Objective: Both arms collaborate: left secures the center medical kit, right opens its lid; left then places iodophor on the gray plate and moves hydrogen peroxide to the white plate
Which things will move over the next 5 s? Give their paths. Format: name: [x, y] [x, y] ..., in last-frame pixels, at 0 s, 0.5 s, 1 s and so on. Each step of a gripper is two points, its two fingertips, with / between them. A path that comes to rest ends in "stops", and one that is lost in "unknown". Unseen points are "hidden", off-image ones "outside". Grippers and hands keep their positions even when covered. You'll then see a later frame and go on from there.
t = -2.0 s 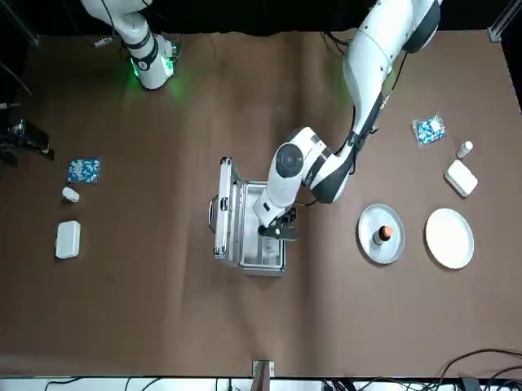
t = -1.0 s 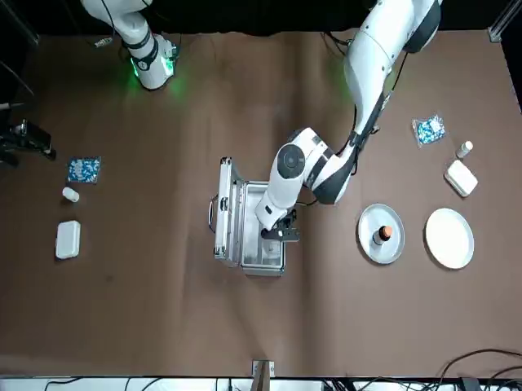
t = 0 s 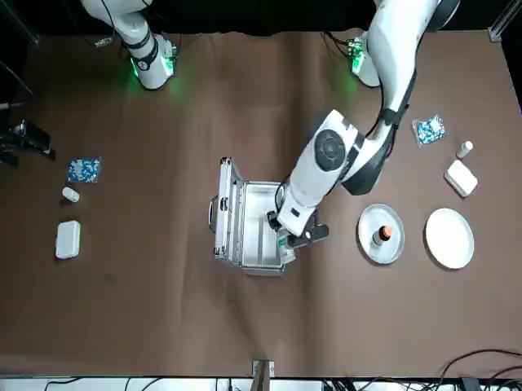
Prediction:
white bottle with green label: [285, 247] [304, 246] [336, 244] [377, 239] [414, 234] [433, 231] [445, 226] [457, 226] [462, 229] [457, 230] [453, 231]
right gripper: [277, 240]/[290, 238] [296, 236]/[308, 233] [328, 236]/[338, 231] [371, 232]/[376, 221] [410, 229]/[411, 214] [435, 229]/[433, 214] [451, 227]/[450, 212] [466, 229]/[463, 214] [471, 231]/[465, 218] [466, 232]/[460, 219] [461, 233]/[456, 221]

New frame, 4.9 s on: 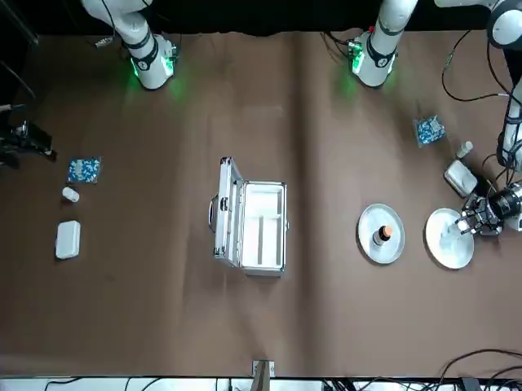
right gripper: [462, 233]/[456, 221] [460, 233]/[454, 221] [479, 233]/[464, 206] [465, 234]/[459, 201] [421, 230]/[432, 200] [399, 227]/[416, 197] [401, 228]/[420, 199] [407, 223]/[427, 198] [419, 205]/[438, 182] [419, 190]/[434, 165] [418, 181]/[431, 155]
left gripper: [55, 159]/[19, 166] [55, 159]/[19, 166] [58, 158]/[22, 166] [59, 159]/[22, 166] [59, 159]/[23, 166] [58, 159]/[22, 166] [58, 159]/[21, 167] [57, 160]/[20, 168] [57, 160]/[20, 168] [60, 160]/[24, 168] [66, 160]/[29, 169]

